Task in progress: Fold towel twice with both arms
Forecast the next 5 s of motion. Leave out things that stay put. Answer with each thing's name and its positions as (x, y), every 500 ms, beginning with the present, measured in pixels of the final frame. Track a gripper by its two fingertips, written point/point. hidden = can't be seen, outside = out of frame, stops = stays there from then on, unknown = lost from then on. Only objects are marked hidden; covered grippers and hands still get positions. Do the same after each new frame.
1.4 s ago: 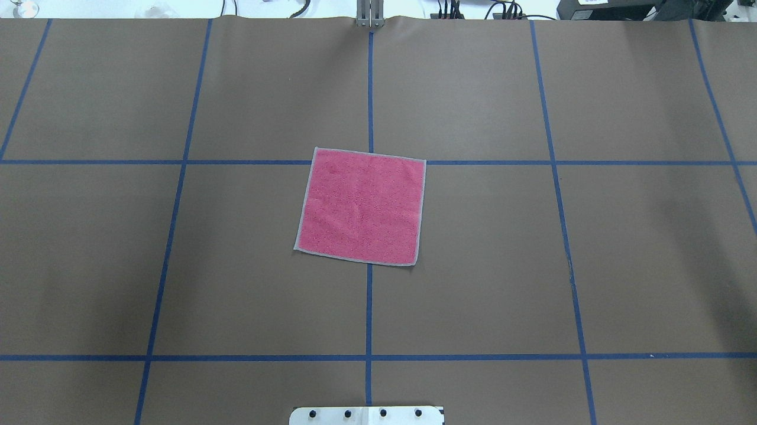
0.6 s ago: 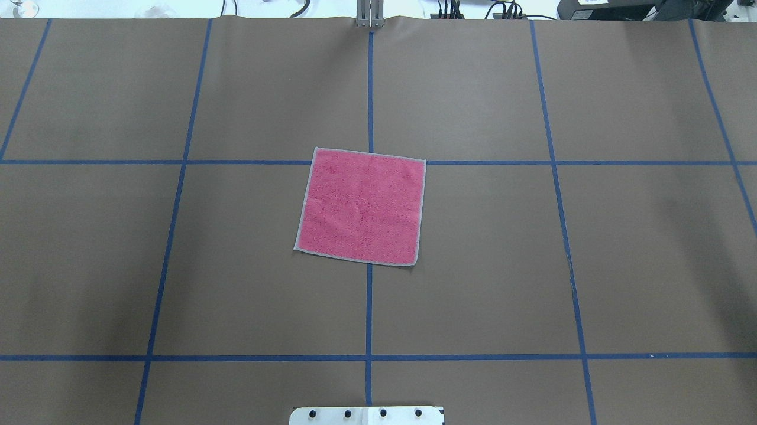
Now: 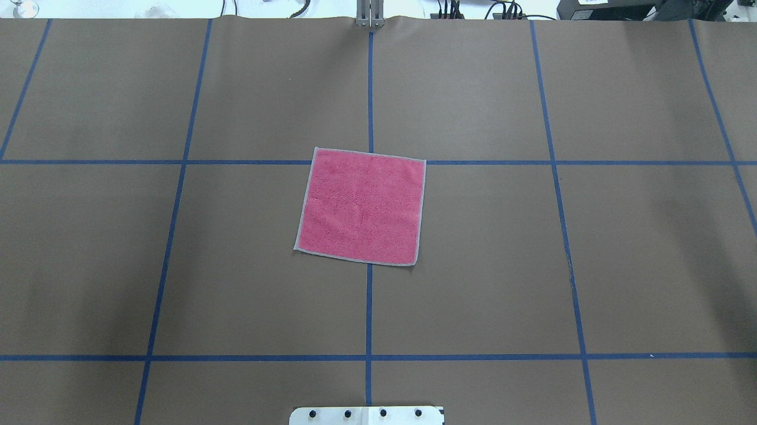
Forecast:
robot's right gripper: outside outside (750, 194)/outside (672, 197)/(711, 197) (555, 199)/(595, 214) (450, 219)/(485, 247) (399, 236)/(428, 267) (401, 243)/(424, 271) (404, 248)/(424, 271) (406, 253)/(420, 270) (409, 257)/(416, 266)

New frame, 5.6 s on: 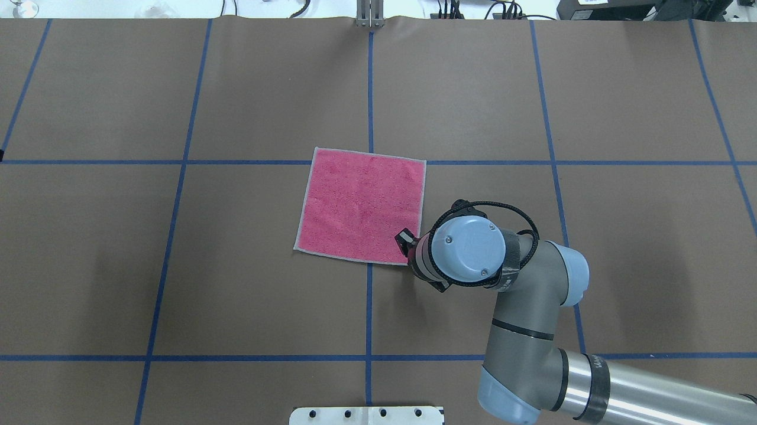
pink and grey towel: (363, 207) (367, 211) (375, 218) (378, 220) stops
robot's left gripper: outside (61, 170)/(108, 154) (196, 221)/(237, 197) (263, 264)/(300, 239) (289, 273)/(320, 252) (304, 271)/(327, 255) (308, 269)/(324, 259) (310, 273)/(325, 263) (316, 275)/(326, 268) (318, 276)/(326, 271) (323, 274)/(323, 274)
robot's right gripper: (413, 263)/(413, 263) (425, 265)/(425, 265) (437, 266)/(437, 266) stops

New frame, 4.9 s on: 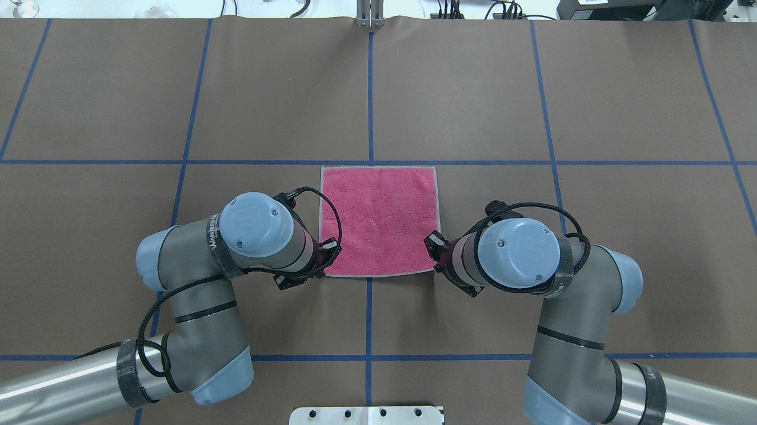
pink and grey towel: (378, 221) (379, 229) (380, 238) (380, 238) (380, 234) (380, 230) (380, 225) stops
robot's left gripper: (322, 274)/(322, 274) (323, 275)/(323, 274) (321, 280)/(321, 280) (322, 284)/(322, 284) (318, 253)/(318, 253) (329, 225)/(329, 225) (329, 216)/(330, 216) (324, 203)/(324, 203) (322, 198)/(322, 198) stops
robot's right gripper: (439, 267)/(439, 267) (436, 270)/(436, 270) (435, 282)/(435, 282) (433, 287)/(433, 287) (434, 276)/(434, 276) (435, 246)/(435, 246) (433, 225)/(433, 225) (434, 213)/(434, 213) stops

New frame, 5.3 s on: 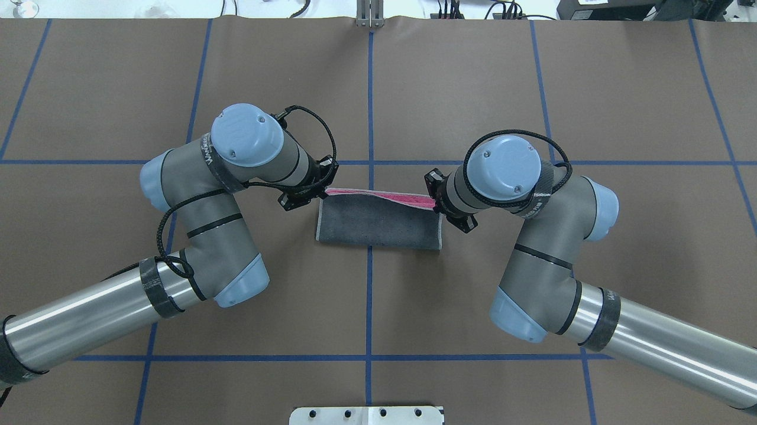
robot's left gripper: (324, 195)/(324, 195) (324, 190)/(324, 190) (322, 189)/(324, 188) (308, 186)/(328, 167) (308, 177)/(329, 157) (307, 176)/(328, 156) (307, 177)/(328, 157) (306, 177)/(327, 157) (306, 178)/(327, 157) (307, 177)/(328, 156) (311, 177)/(333, 156)
robot's right gripper: (439, 209)/(439, 209) (438, 208)/(438, 208) (431, 198)/(436, 205) (421, 181)/(444, 213) (423, 200)/(445, 239) (421, 220)/(438, 257) (423, 229)/(437, 259) (425, 235)/(435, 255) (429, 244)/(429, 244) (428, 241)/(429, 242) (432, 253)/(433, 253)

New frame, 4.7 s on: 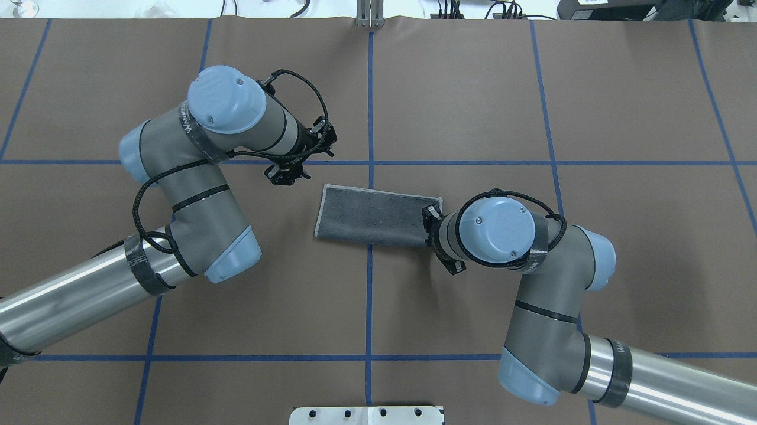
pink and grey towel: (380, 217) (383, 239) (385, 253) (386, 266) (388, 277) stops
robot's left gripper: (309, 175)/(330, 155) (313, 179)/(335, 159) (320, 190)/(343, 170) (323, 203)/(346, 183) (326, 205)/(350, 183) (298, 211)/(324, 188) (302, 226)/(326, 207) (313, 248)/(333, 233) (316, 251)/(336, 238) (316, 248)/(335, 236) (320, 246)/(339, 234)
robot's right gripper: (431, 242)/(431, 242) (428, 270)/(428, 271) (414, 309)/(414, 311) (406, 288)/(426, 325) (422, 246)/(444, 292) (432, 228)/(457, 271) (452, 198)/(482, 236) (464, 187)/(495, 223) (472, 182)/(503, 217) stops

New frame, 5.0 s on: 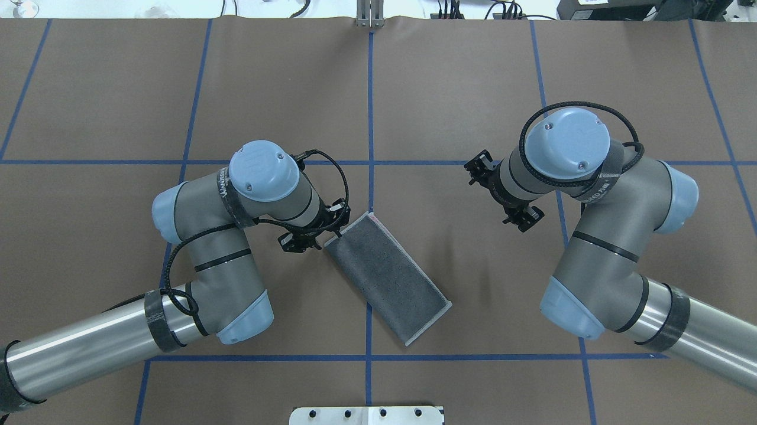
pink and grey towel: (388, 277) (388, 277) (388, 277) (388, 277) (388, 277) (388, 277) (388, 277) (388, 277) (386, 267) (385, 257) (383, 247)
robot's left gripper: (320, 246)/(339, 234) (321, 246)/(339, 235) (324, 246)/(341, 235) (324, 247)/(341, 236) (324, 247)/(337, 239) (323, 248)/(338, 239) (325, 250)/(339, 241) (327, 251)/(337, 244) (334, 249)/(334, 248) (339, 230)/(339, 230) (359, 192)/(360, 192)

